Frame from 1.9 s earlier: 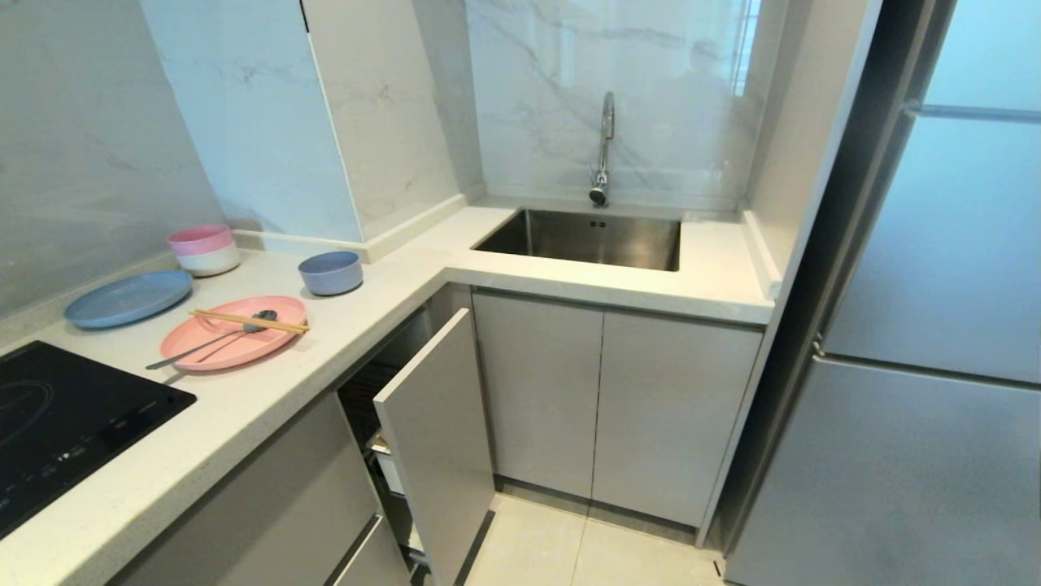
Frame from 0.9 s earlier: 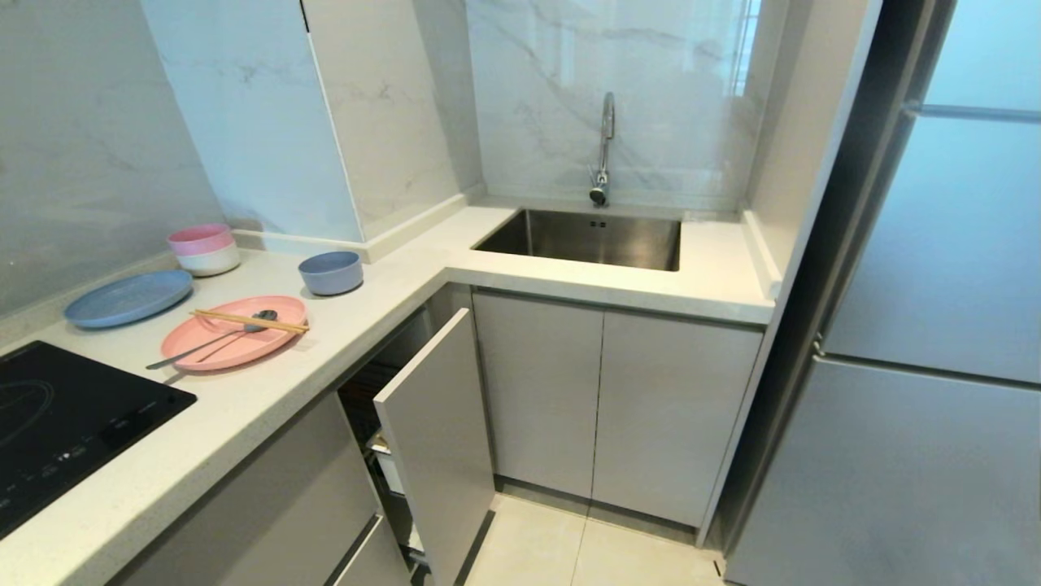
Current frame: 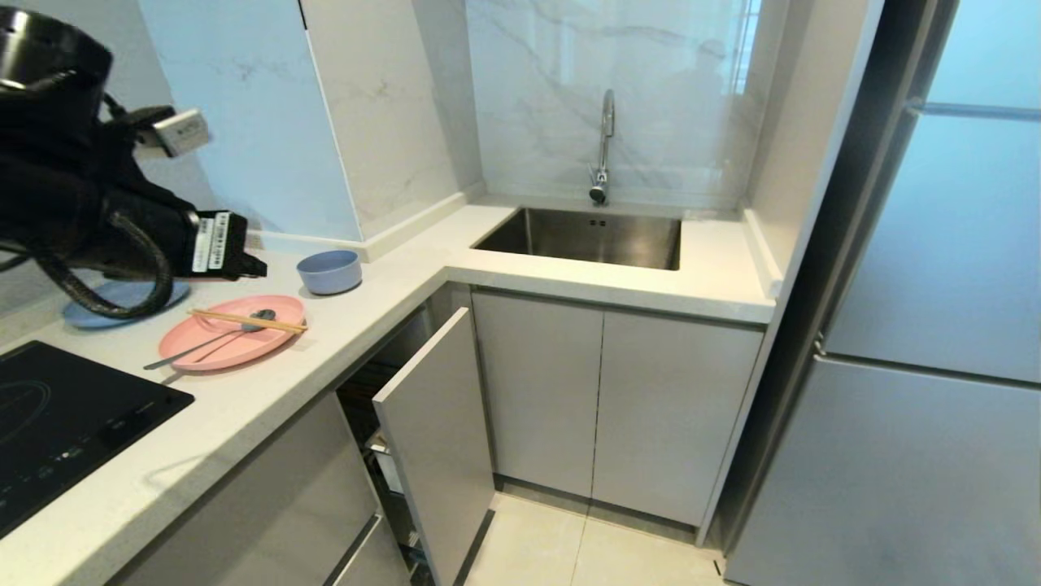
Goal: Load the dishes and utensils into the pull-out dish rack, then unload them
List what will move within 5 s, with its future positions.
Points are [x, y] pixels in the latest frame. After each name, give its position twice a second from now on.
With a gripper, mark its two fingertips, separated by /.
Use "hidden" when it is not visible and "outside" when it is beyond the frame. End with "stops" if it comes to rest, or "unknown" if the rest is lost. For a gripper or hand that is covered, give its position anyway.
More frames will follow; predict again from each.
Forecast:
pull-out dish rack drawer: [431, 448] [431, 448] [431, 448] [431, 448] [431, 448] [435, 449] [445, 455] [452, 457] [459, 460] [462, 462] [470, 465]
robot's left gripper: [261, 270]/[263, 270] [352, 306]/[353, 306] [380, 327]/[397, 331] [388, 346]/[426, 356] [390, 364]/[437, 376] [409, 372]/[458, 385] [440, 377]/[491, 393] [461, 378]/[516, 392] [482, 381]/[539, 396] [494, 388]/[551, 404] [512, 391]/[569, 408]

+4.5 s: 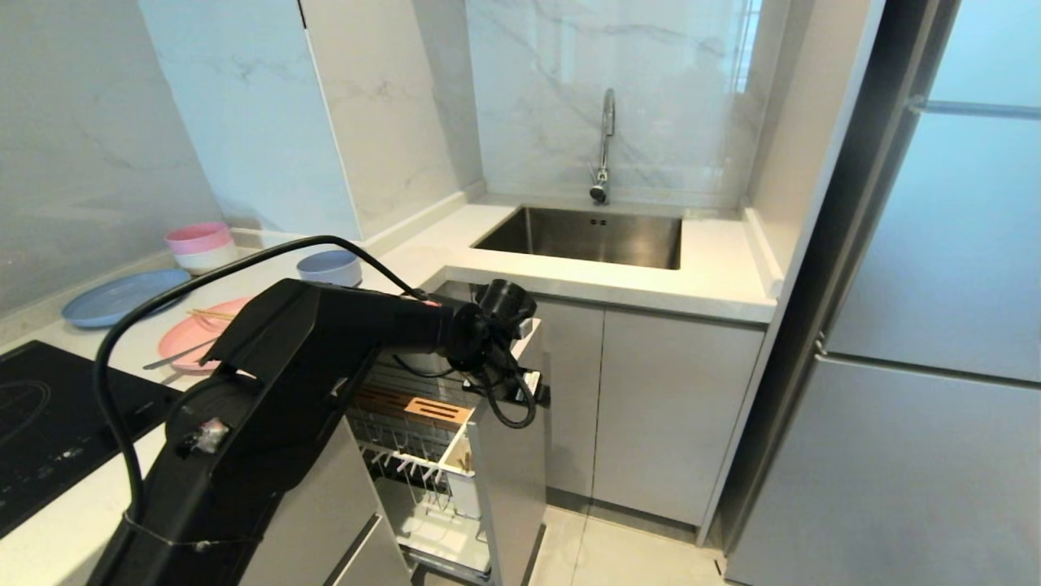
pull-out dish rack drawer: [462, 462] [470, 465] [478, 468] [484, 470] stops
robot's left gripper: [493, 388]/[550, 404] [510, 391]/[568, 408] [527, 395]/[586, 414] [550, 396]/[609, 418] [551, 399]/[611, 420] [543, 389]/[589, 404] [569, 342]/[570, 342] [461, 214]/[463, 214] [38, 154]/[41, 154] outside outside

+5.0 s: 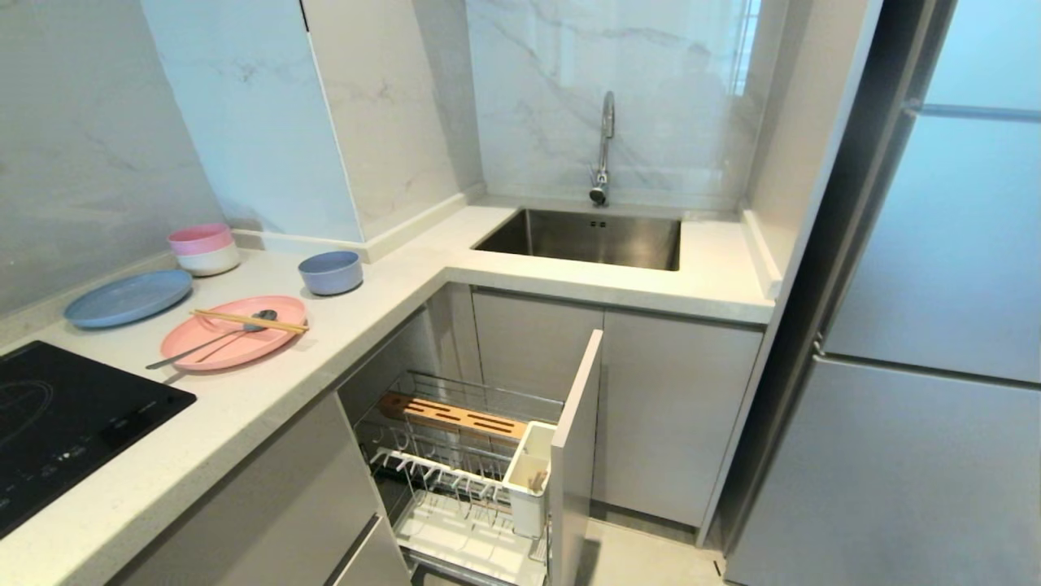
pull-out dish rack drawer: [490, 472] [490, 472] [490, 472] [488, 466] [487, 460] [485, 448] [480, 423] [474, 400] [466, 379] [463, 371] [462, 370]
blue bowl: [330, 272] [330, 272] [330, 272] [324, 263] [318, 255] [304, 240] [275, 208] [237, 173] [189, 137] [172, 125] [169, 124]

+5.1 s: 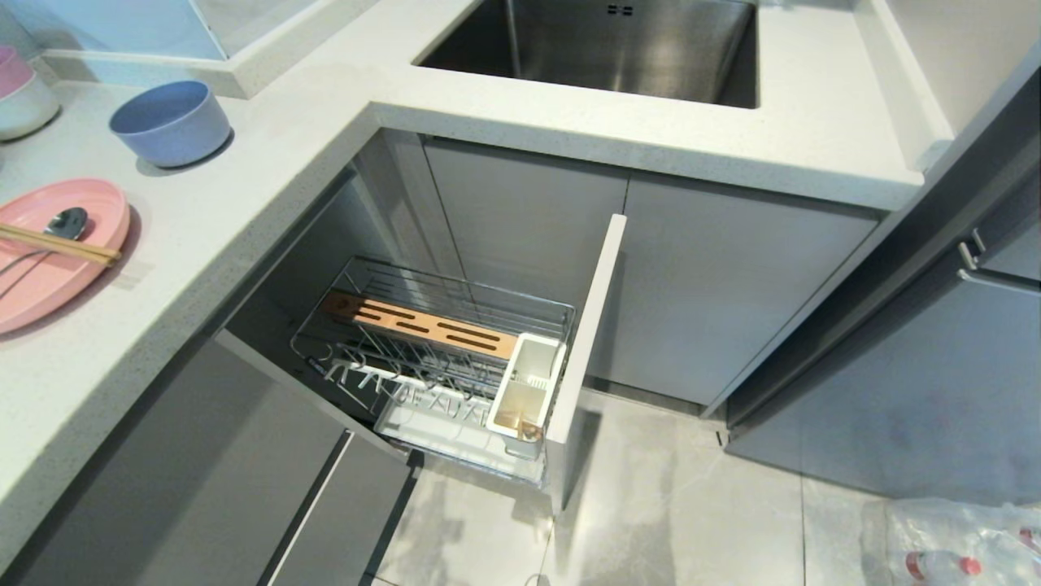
robot's left gripper: outside outside outside outside [71, 36]/[73, 36] [114, 79]/[116, 78] [136, 76]/[141, 75] [126, 92]/[189, 82] [145, 101]/[227, 92] [163, 113]/[251, 105] [163, 115]/[252, 109]

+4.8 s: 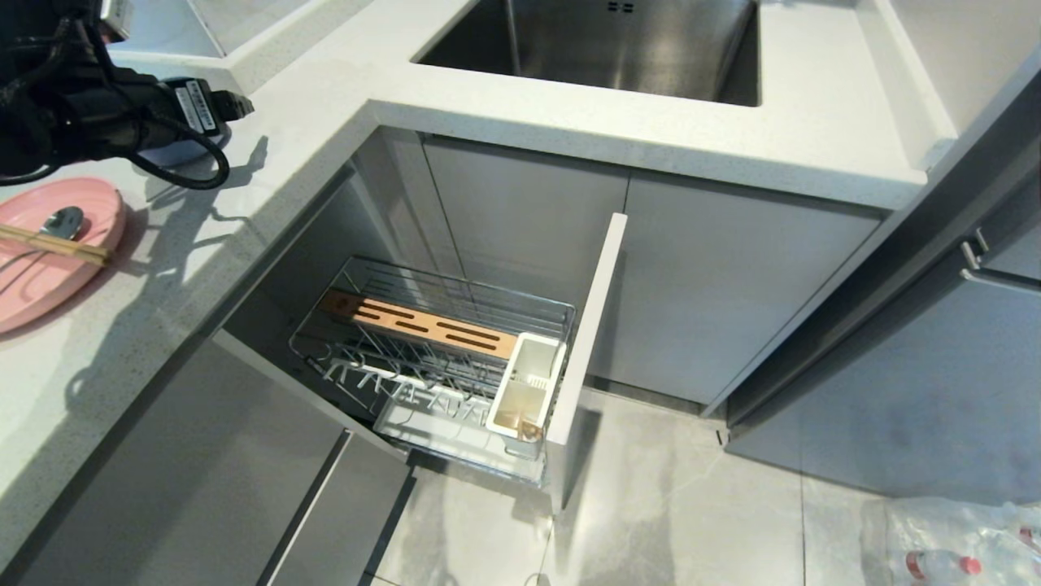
blue bowl: [169, 124] [165, 128] [159, 129] [127, 111] [164, 73] [220, 38] [306, 117] [382, 162] [458, 207] [465, 229] [464, 250]
robot's left gripper: [163, 115]/[253, 107] [179, 113]/[231, 110] [201, 111]/[202, 111] [173, 93]/[175, 93] outside outside [303, 43]/[304, 41] [417, 164]/[418, 163] [465, 165]/[466, 163] [447, 203]/[447, 201] [449, 216]/[450, 214]

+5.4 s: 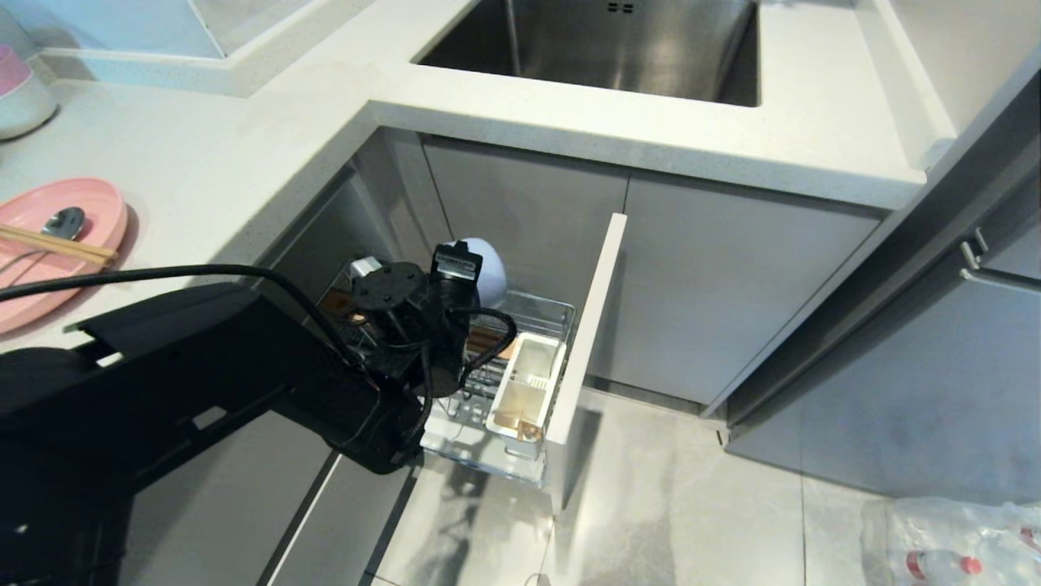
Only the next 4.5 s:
blue bowl: [478, 273] [483, 285] [482, 289] [485, 293] [483, 295] [481, 295] [478, 295] [474, 293] stops
robot's left gripper: [464, 243]/[465, 242] [468, 255]/[468, 254] [467, 258]/[468, 257] [470, 267]/[470, 266] [469, 271]/[469, 270] [465, 276]/[465, 275] [459, 275]/[459, 274] [456, 279]/[456, 278] [455, 275]/[455, 274] [452, 263]/[452, 262]

